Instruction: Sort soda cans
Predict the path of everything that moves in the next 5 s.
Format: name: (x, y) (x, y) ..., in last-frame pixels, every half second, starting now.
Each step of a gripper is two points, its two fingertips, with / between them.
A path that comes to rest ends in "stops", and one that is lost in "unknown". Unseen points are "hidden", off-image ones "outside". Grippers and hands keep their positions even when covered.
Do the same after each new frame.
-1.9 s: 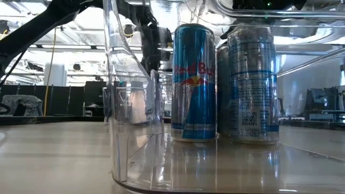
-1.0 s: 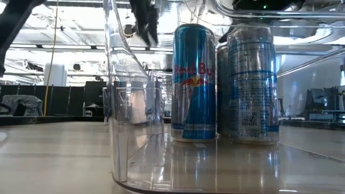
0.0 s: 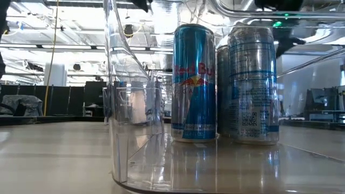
robot's left gripper: (148, 14)/(153, 6) (127, 36)/(132, 30) (123, 50)/(129, 44) (124, 49)/(129, 43) (124, 49)/(129, 43) (124, 49)/(129, 43) (124, 49)/(129, 44) (129, 46)/(133, 43) (124, 49)/(129, 47) (119, 58)/(124, 57) (118, 60)/(123, 59)
robot's right gripper: (260, 60)/(274, 60) (259, 73)/(271, 73) (256, 84)/(271, 84) (255, 82)/(273, 82) (257, 83)/(276, 83) (255, 92)/(272, 92) (259, 89)/(272, 88) (242, 55)/(253, 57) (213, 43)/(224, 48) (178, 47)/(188, 52) (159, 60)/(168, 63)

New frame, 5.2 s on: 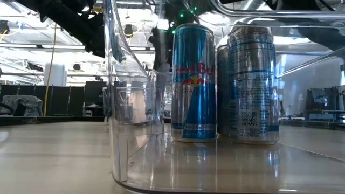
robot's left gripper: (117, 60)/(122, 60) (118, 60)/(123, 59) (118, 60)/(123, 59) (117, 61)/(122, 60) (120, 62)/(126, 61) (141, 69)/(149, 67) (138, 70)/(148, 66) (134, 74)/(145, 68) (138, 52)/(147, 50) (133, 54)/(138, 52) (120, 49)/(126, 47)
robot's right gripper: (156, 69)/(165, 71) (152, 74)/(160, 76) (149, 85)/(158, 87) (146, 84)/(156, 86) (150, 72)/(160, 74) (173, 34)/(182, 41) (180, 24)/(188, 32) (183, 28)/(191, 34) (191, 30)/(198, 36) outside/(233, 14) (297, 19)/(302, 31)

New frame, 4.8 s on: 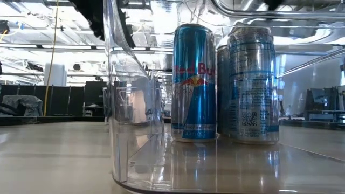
blue and silver Red Bull can: hidden hidden hidden hidden hidden hidden hidden (335, 67) hidden hidden (170, 47)
robot's left gripper: (129, 51)/(134, 48) (114, 51)/(122, 50) (114, 51)/(122, 50) (114, 51)/(122, 50) (114, 51)/(122, 50) (115, 51)/(122, 50) (115, 51)/(122, 50) (123, 50)/(128, 48) (158, 42)/(158, 36) (177, 48)/(178, 43) (182, 42)/(180, 31)
robot's right gripper: (264, 5)/(267, 19) (328, 25)/(334, 37) outside outside outside outside outside (309, 41)/(315, 48) (223, 29)/(227, 36) (189, 30)/(189, 35) (178, 21)/(178, 27)

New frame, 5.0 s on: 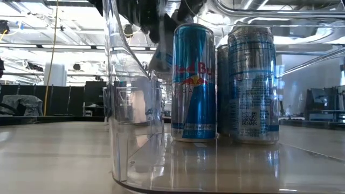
blue and silver Red Bull can: (170, 47) (170, 47) (166, 47) (148, 45) (134, 66) (130, 74) (128, 82) (127, 89) (126, 93) stops
robot's left gripper: (182, 42)/(180, 31) (184, 38)/(182, 31) (182, 42)/(182, 36) (156, 38)/(158, 33) (138, 60)/(143, 57) (130, 68)/(136, 67) (121, 76)/(126, 75) (130, 85)/(136, 85) (127, 90)/(134, 90) (130, 92)/(138, 92) (130, 93)/(138, 93)
robot's right gripper: (178, 21)/(178, 27) (177, 20)/(176, 26) (177, 4)/(179, 15) outside/(195, 1) outside/(195, 11) (188, 5)/(194, 16) outside/(192, 12) outside/(192, 11) (187, 1)/(193, 13) (182, 7)/(189, 18) (182, 11)/(189, 22)

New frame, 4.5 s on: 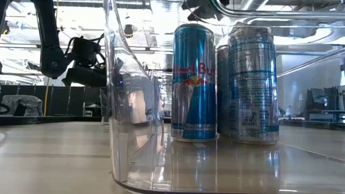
blue and silver Red Bull can: (126, 93) (126, 93) (125, 93) (125, 93) (123, 95) (122, 97) (122, 99) (121, 102) stops
robot's left gripper: (131, 92)/(138, 92) (130, 93)/(138, 93) (125, 83)/(134, 82) (115, 77)/(124, 77) (111, 77)/(119, 77) (112, 90)/(120, 90) (117, 94)/(122, 94) (121, 99)/(125, 99) (114, 75)/(118, 74) (106, 41)/(107, 37) (114, 28)/(114, 23)
robot's right gripper: (183, 8)/(189, 19) (182, 12)/(189, 22) (182, 7)/(188, 18) (183, 8)/(189, 19) (185, 10)/(190, 21) (184, 7)/(189, 19) (184, 8)/(190, 20) (184, 9)/(190, 20) (195, 12)/(200, 24) (262, 35)/(268, 44) outside

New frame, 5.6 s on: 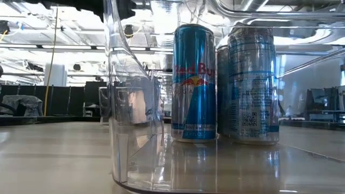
robot's left gripper: (135, 13)/(135, 6) (129, 1)/outside outside outside stops

